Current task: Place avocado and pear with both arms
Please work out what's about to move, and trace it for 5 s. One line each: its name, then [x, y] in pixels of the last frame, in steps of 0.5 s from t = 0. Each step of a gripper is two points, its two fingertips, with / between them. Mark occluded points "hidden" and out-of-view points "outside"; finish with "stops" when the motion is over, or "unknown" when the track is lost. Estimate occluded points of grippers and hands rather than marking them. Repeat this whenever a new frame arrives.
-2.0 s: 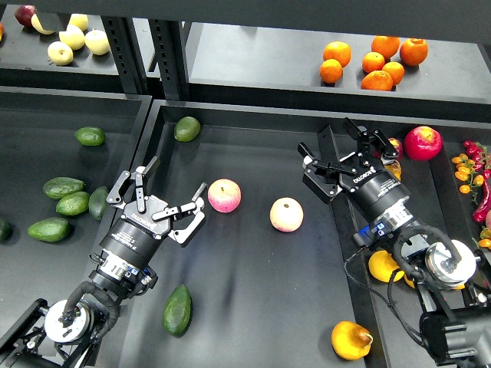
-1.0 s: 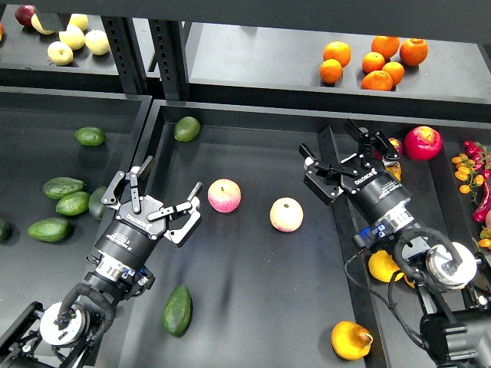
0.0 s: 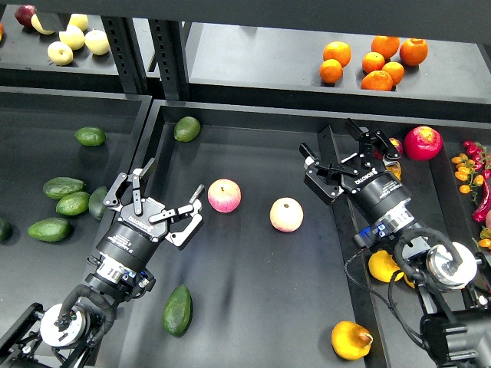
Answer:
robot's left gripper: [166, 166]/[209, 192] [177, 154]/[219, 184] [198, 148]/[213, 199] [220, 171]/[205, 219] [213, 235]/[172, 255] [198, 265]/[154, 261] [193, 270]/[151, 266] [195, 283]/[153, 279] [193, 291]/[152, 289] [188, 298]/[148, 296] [178, 302]/[154, 302]
robot's right gripper: [346, 131]/[306, 150] [349, 131]/[309, 149] [349, 126]/[309, 145] [346, 106]/[305, 126] [345, 103]/[305, 123] [346, 100]/[305, 119] [346, 96]/[306, 116] [346, 95]/[306, 115] [346, 94]/[306, 114] stops

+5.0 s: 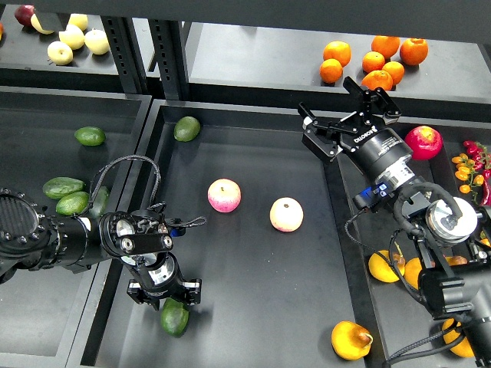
long green avocado: [175, 311] [185, 309] [170, 245] [119, 207] [78, 210] [57, 231] [58, 260] [61, 271] [65, 269] [69, 266] [72, 263]
robot's left gripper: [180, 302]/[152, 302] [180, 304]/[177, 305] [186, 243]/[181, 244] [121, 202]/[116, 204] [62, 198]/[55, 202] [49, 225]/[39, 230] [52, 249]/[38, 257] [57, 261]/[36, 273] [66, 257]/[36, 275] [74, 229]/[35, 253] [93, 143]/[85, 183]
robot's right gripper: [346, 91]/[305, 111] [346, 92]/[305, 112] [346, 91]/[305, 112] [345, 92]/[304, 112] [344, 92]/[303, 113] [343, 92]/[302, 113] [343, 92]/[303, 113] [344, 91]/[303, 112] [343, 91]/[303, 112] [343, 91]/[302, 112] [343, 101]/[303, 122]

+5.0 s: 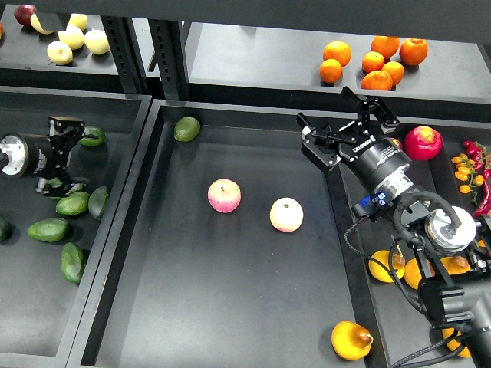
robot's left gripper: [92, 143]/[83, 183] [158, 139]/[173, 178] [183, 142]/[212, 171] [167, 174]/[198, 196] [163, 183]/[195, 205] [164, 187]/[196, 210] stops
robot's right gripper: [343, 101]/[303, 121] [340, 127]/[305, 155] [349, 145]/[324, 183] [350, 139]/[334, 183] [317, 128]/[316, 177] [290, 212]/[316, 249] [332, 261]/[372, 280] [343, 292]/[386, 306] [347, 317]/[388, 330] [353, 318]/[391, 330] [352, 328]/[378, 337]

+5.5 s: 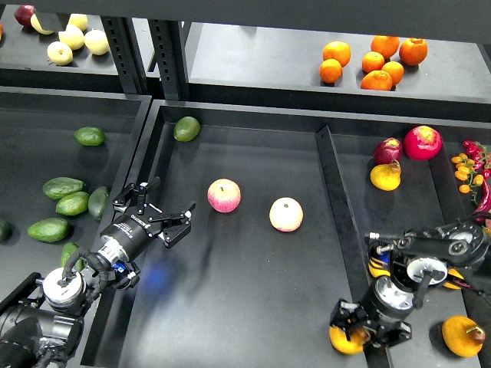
yellow pear: [349, 336] [331, 305] [355, 291] [420, 324] [434, 349] [423, 345] [419, 343] [419, 343] [419, 343] [419, 342] [412, 345]
robot's right gripper: [352, 329]/[362, 333] [331, 300]/[340, 305] [378, 273]/[386, 281] [428, 320]/[437, 330] [437, 339]/[447, 349] [426, 335]/[438, 346] [418, 331]/[435, 345] [417, 330]/[437, 346] [415, 326]/[438, 346] [404, 311]/[441, 344] [393, 298]/[428, 331]

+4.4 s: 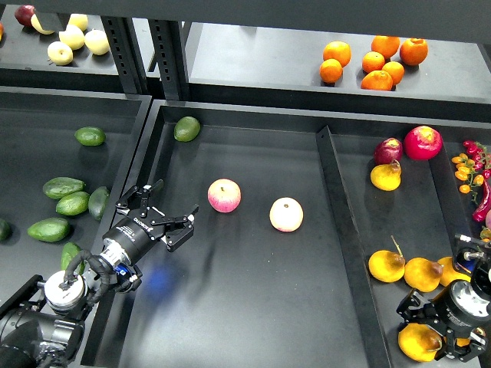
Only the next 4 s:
robot's left gripper: [171, 188]/[202, 212] [174, 190]/[204, 214] [176, 191]/[206, 216] [176, 192]/[206, 216] [176, 194]/[206, 219] [171, 184]/[202, 208] [151, 177]/[185, 197] [158, 179]/[191, 201] [169, 159]/[204, 185]
robot's right gripper: [406, 313]/[444, 345] [391, 300]/[426, 332] [392, 274]/[425, 309] [373, 230]/[392, 272] [345, 196]/[334, 240] [367, 171]/[335, 203] [352, 195]/[316, 210] [346, 209]/[310, 224] [335, 189]/[298, 207]

